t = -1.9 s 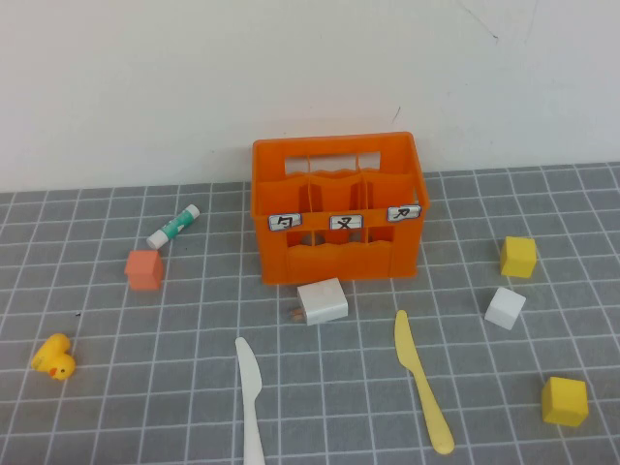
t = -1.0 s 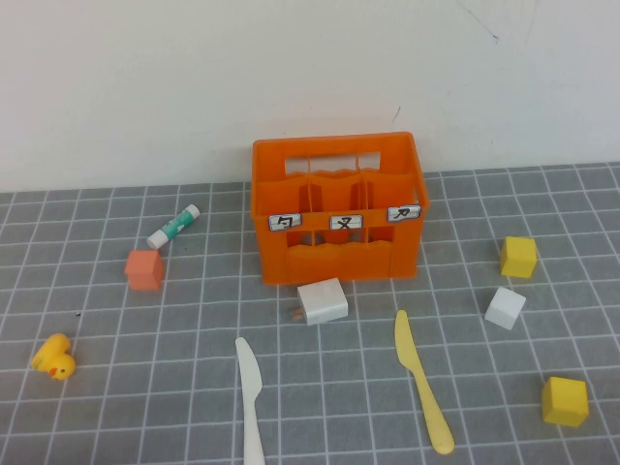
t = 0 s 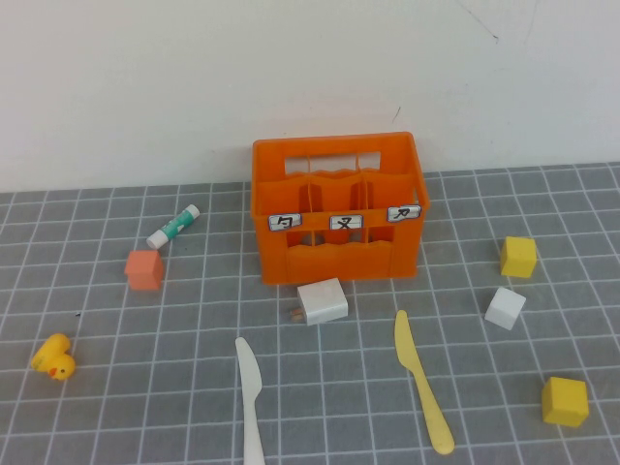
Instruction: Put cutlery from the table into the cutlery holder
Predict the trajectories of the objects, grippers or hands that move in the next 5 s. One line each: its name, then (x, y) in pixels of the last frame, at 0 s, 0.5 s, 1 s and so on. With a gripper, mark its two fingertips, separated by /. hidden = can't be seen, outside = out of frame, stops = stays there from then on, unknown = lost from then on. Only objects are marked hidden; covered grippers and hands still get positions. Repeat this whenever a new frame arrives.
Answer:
white plastic knife: (251, 405) (251, 405) (251, 405) (251, 405) (251, 405) (251, 405) (251, 405) (247, 397) (243, 387) (239, 384) (238, 385)
robot's left gripper: outside outside outside (88, 440)/(88, 440) (215, 441)/(215, 441) (239, 419)/(240, 419) (234, 408)/(263, 407) (239, 412)/(266, 411) (244, 394)/(251, 395) (232, 376)/(248, 380) (216, 389)/(236, 392)
robot's right gripper: outside outside outside outside (611, 400)/(611, 400) (607, 391)/(607, 391) (586, 453)/(586, 452) stops

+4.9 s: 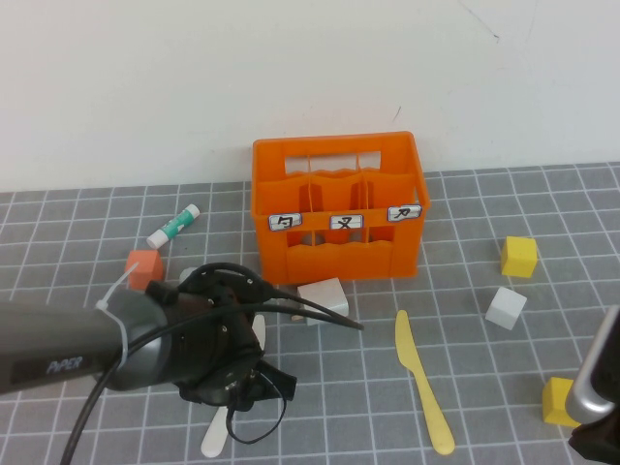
white plastic knife: (238, 384) (237, 389) (239, 389) (239, 388) (234, 332) (189, 318) stops
robot's left gripper: (215, 386)/(235, 389) (214, 424)/(235, 426) (215, 429)/(236, 432) (218, 429)/(233, 432) (224, 363)/(240, 364) (256, 268)/(256, 268) (153, 308)/(153, 308) (167, 313)/(195, 318) (172, 330)/(198, 337) (181, 321)/(198, 326) (174, 325)/(200, 330)

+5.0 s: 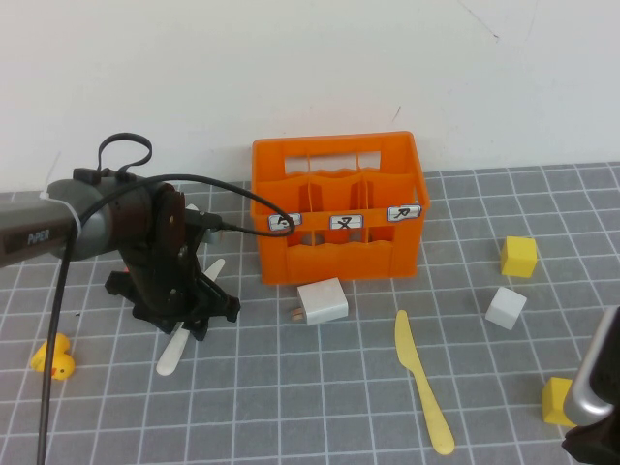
white plastic knife: (190, 318) (191, 317) (192, 298) (191, 209) (190, 119) (231, 55) (322, 57) (385, 91) (415, 114) (401, 174) (396, 194)
robot's left gripper: (174, 325)/(200, 330) (180, 330)/(196, 333) (179, 328)/(190, 330) (170, 290)/(182, 291) (181, 146)/(194, 145) (227, 61)/(240, 59) (336, 58)/(349, 58) (383, 102)/(394, 104) (405, 137)/(416, 141) (400, 153)/(418, 161) (397, 145)/(414, 152)

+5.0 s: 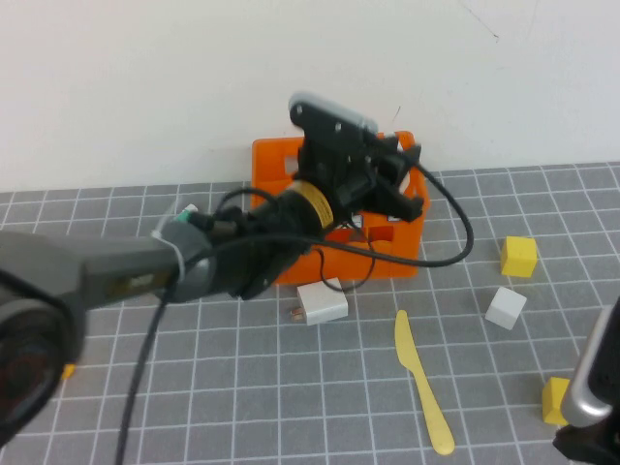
yellow plastic knife: (421, 383) (421, 383) (421, 383) (421, 383) (421, 383) (421, 383) (421, 383) (424, 384) (415, 387) (402, 361) (393, 313)
robot's left gripper: (397, 145)/(414, 152) (323, 25)/(323, 25) (121, 154)/(122, 154) (7, 385)/(7, 385) outside stops
robot's right gripper: (569, 451)/(569, 451) (534, 382)/(534, 382) (504, 303)/(504, 303) (501, 368)/(501, 368) (462, 429)/(475, 413) (407, 411)/(438, 387) (422, 425)/(454, 401) (431, 434)/(459, 411) (442, 429)/(453, 415) (434, 421)/(446, 408) (420, 361)/(433, 348)

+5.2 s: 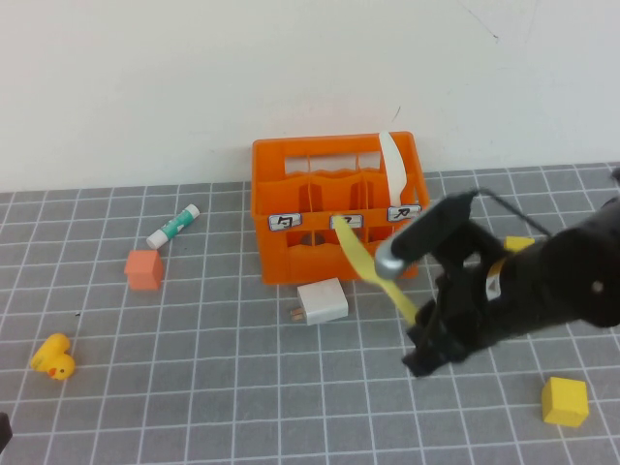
white plastic knife: (396, 194) (396, 194) (396, 194) (396, 194) (396, 194) (396, 194) (391, 195) (384, 196) stops
yellow plastic knife: (390, 288) (356, 138) (343, 62) (349, 54) (354, 83) (358, 117) hidden hidden hidden hidden (404, 215)
robot's left gripper: outside outside outside outside outside outside outside outside outside outside (3, 404)/(3, 404)
robot's right gripper: (417, 336)/(430, 323) (380, 196)/(395, 182) (360, 112)/(376, 94) (365, 104)/(381, 89) (367, 148)/(383, 140) (365, 181)/(380, 173) (364, 186)/(379, 179) (372, 187)/(411, 170) (370, 106)/(405, 85) (482, 25)/(483, 24) (618, 336)/(618, 336)

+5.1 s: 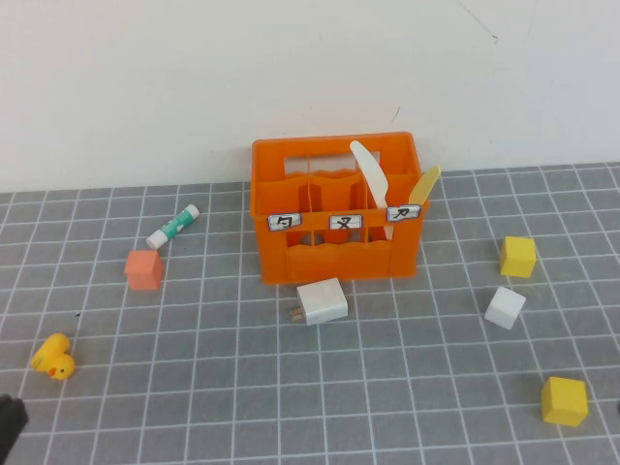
robot's left gripper: (14, 408)/(14, 408) (12, 393)/(13, 393) (11, 392)/(11, 392) outside outside stops

